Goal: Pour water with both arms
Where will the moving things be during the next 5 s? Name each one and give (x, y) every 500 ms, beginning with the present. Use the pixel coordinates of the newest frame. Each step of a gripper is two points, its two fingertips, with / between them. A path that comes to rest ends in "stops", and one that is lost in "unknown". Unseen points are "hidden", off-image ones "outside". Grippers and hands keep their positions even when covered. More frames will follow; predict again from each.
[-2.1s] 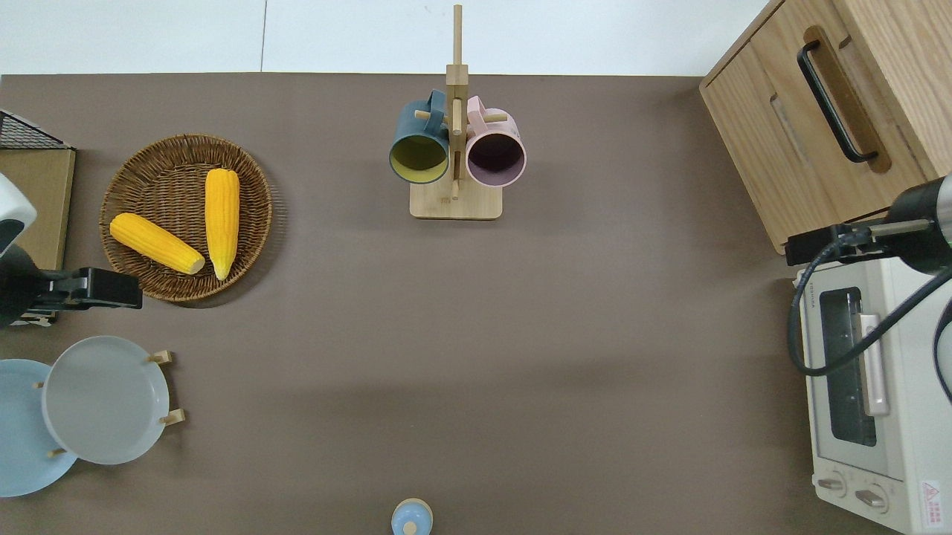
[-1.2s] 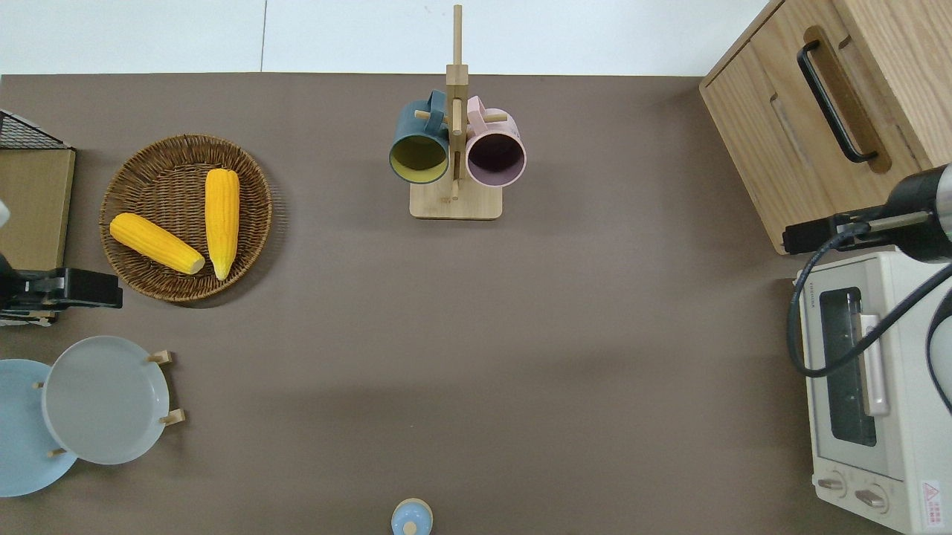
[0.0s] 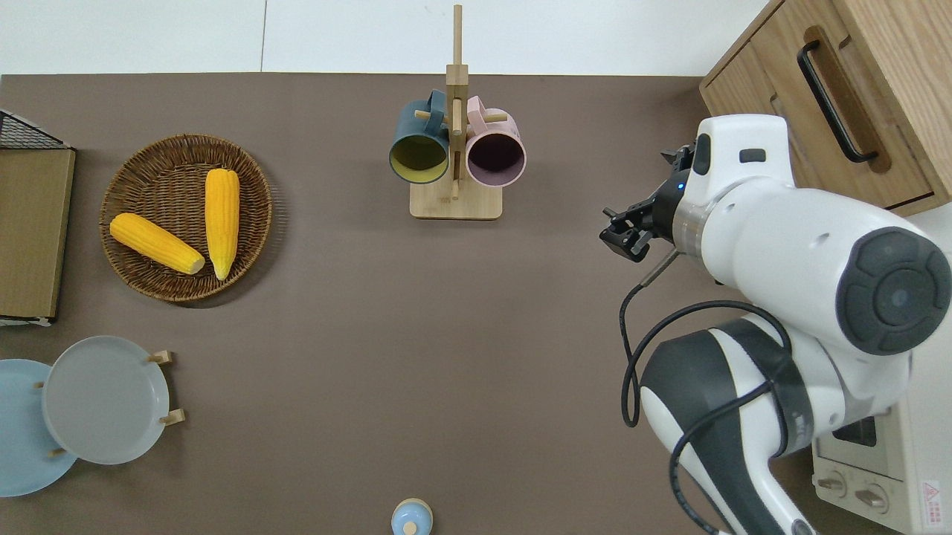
right gripper: (678, 198)/(663, 155) (635, 193)/(616, 156) (611, 183)/(598, 147) (594, 158)/(590, 118) (556, 147)/(568, 107) (532, 150)/(552, 110) (509, 153)/(537, 113) (501, 147)/(528, 116) (501, 147)/(528, 116) (502, 146)/(523, 120) (503, 144)/(519, 124)

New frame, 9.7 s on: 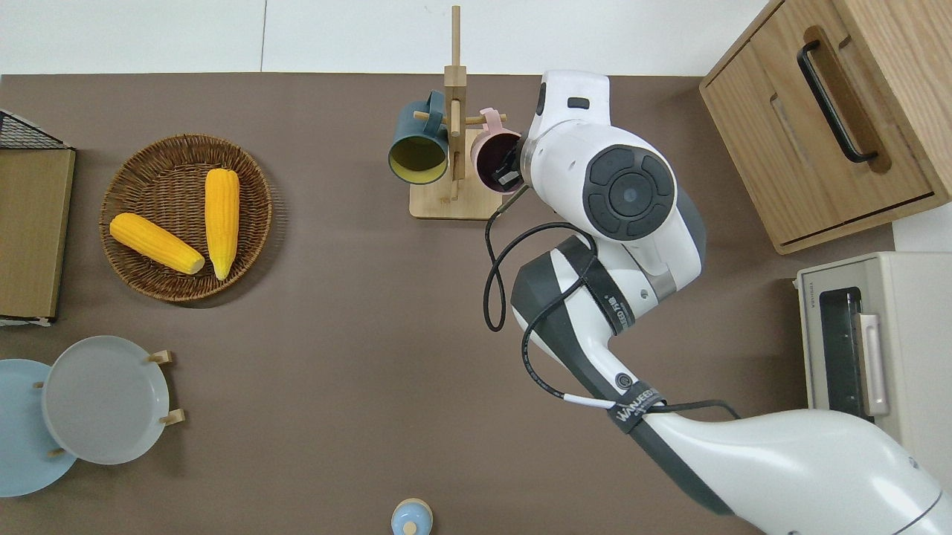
pink mug: (498, 155) (514, 149) (533, 146) (552, 144) (582, 145) (628, 159) (642, 181) (567, 210) (474, 256) (408, 305) (372, 326)
clear water bottle: hidden hidden hidden hidden hidden hidden hidden (0, 245) (8, 266) (27, 303) (58, 333)
left gripper: outside outside outside outside outside outside outside outside outside (7, 321)/(19, 275) (40, 354)/(54, 306)
right gripper: (513, 149)/(524, 138) (530, 143)/(540, 133) (550, 140)/(561, 131) (571, 138)/(581, 129) (602, 139)/(612, 130) (649, 153)/(660, 145) (667, 177)/(677, 170) (595, 209)/(604, 205) (500, 257)/(509, 256) (430, 309)/(440, 311) (394, 331)/(404, 334)

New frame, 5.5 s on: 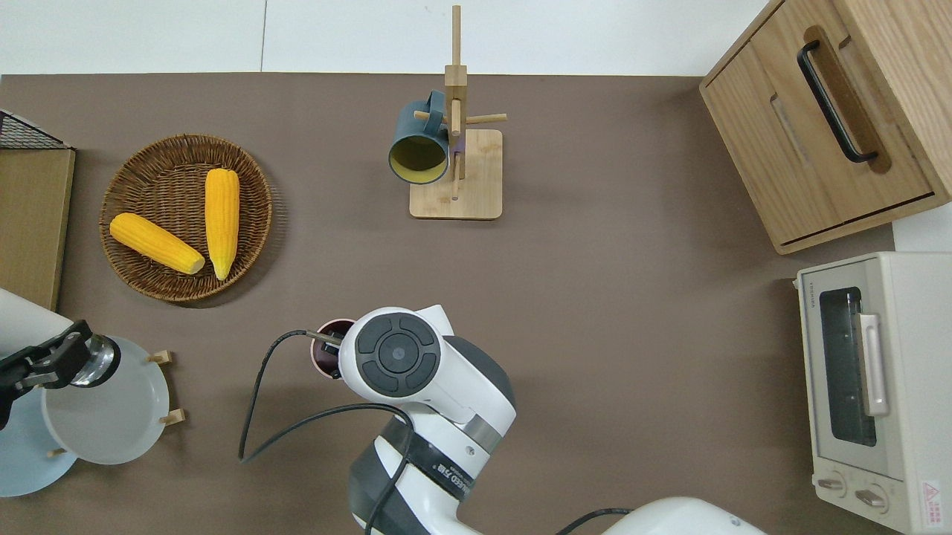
clear water bottle: (86, 361) (92, 365) (99, 369) (103, 372) (103, 372) (103, 372) (109, 372) (149, 377) (188, 383) (215, 397) (229, 401)
left gripper: (71, 383)/(86, 334) (78, 387)/(93, 338) (85, 391)/(100, 342) (89, 394)/(104, 345) (89, 394)/(104, 345) (90, 394)/(105, 345) (97, 395)/(111, 346) (142, 400)/(153, 351) (187, 405)/(195, 357) (214, 420)/(228, 372) (225, 425)/(240, 376)
right gripper: (360, 352)/(370, 355) (357, 351)/(368, 354) (354, 349)/(365, 352) (350, 348)/(363, 352) (346, 348)/(367, 353) (347, 341)/(374, 348) (365, 326)/(392, 333) (469, 296)/(494, 303) (572, 267)/(596, 273) (712, 237)/(730, 232) (814, 229)/(820, 212)

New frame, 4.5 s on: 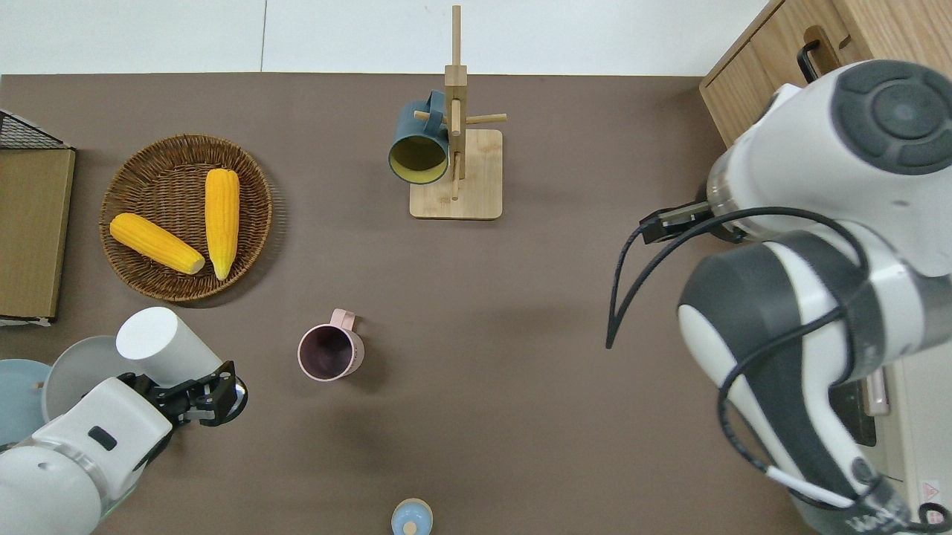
clear water bottle: (217, 398) (229, 402) (245, 409) (268, 421) (285, 427) (297, 430) (309, 432) (311, 439) (314, 443) (311, 448) (305, 452)
left gripper: (216, 421)/(231, 373) (226, 425)/(241, 376) (243, 432)/(258, 384) (269, 444)/(282, 398) (290, 449)/(294, 404) (307, 449)/(299, 406) (324, 449)/(305, 409) (334, 446)/(296, 415) (339, 441)/(293, 421) (339, 445)/(290, 425) (335, 449)/(285, 430)
right gripper: (721, 235)/(739, 229) (821, 228)/(825, 211) (860, 229)/(860, 208) (859, 239)/(859, 218) (855, 246)/(855, 225) (851, 252)/(851, 231) stops

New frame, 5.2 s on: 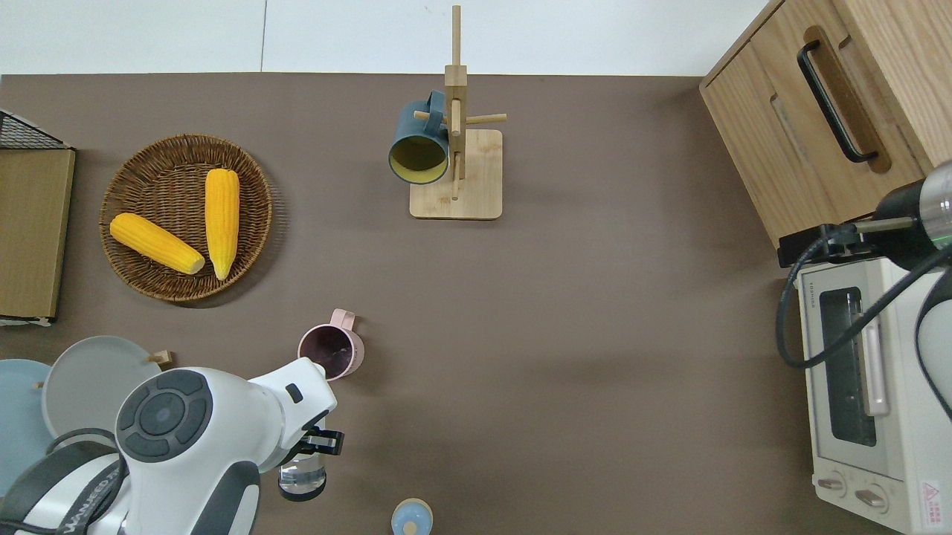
clear water bottle: (303, 453) (302, 452) (300, 449) (298, 448) (300, 438) (295, 432) (250, 373) (135, 312) (17, 242) hidden hidden
left gripper: (333, 450)/(283, 432) (332, 447)/(281, 429) (330, 444)/(280, 427) (328, 443)/(277, 425) (326, 438)/(281, 415) (317, 437)/(281, 407) (259, 386)/(248, 345) (129, 329)/(132, 284) outside outside outside

